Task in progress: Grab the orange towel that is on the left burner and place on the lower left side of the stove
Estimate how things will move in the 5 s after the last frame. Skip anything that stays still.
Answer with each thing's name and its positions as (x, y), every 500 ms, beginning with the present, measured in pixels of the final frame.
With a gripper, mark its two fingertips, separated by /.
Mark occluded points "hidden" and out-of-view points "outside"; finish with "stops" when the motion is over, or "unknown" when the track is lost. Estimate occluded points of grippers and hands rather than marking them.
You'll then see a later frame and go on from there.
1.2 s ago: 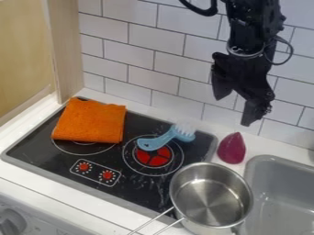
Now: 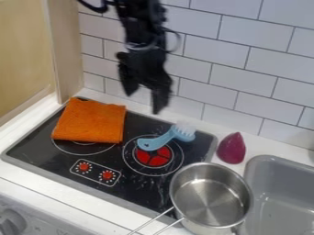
orange towel: (91, 122) (91, 122) (91, 122) (91, 122) (91, 122) (90, 124) (87, 129) (77, 141) (50, 155) (40, 163) (38, 164)
black robot gripper: (129, 95)/(156, 113) (87, 91)/(115, 106) (73, 96)/(101, 109) (74, 102)/(102, 114) (80, 106)/(107, 118) (82, 112)/(109, 122) (78, 119)/(106, 129) (67, 128)/(96, 139) (40, 141)/(72, 152) (24, 146)/(57, 156) (20, 147)/(54, 158)

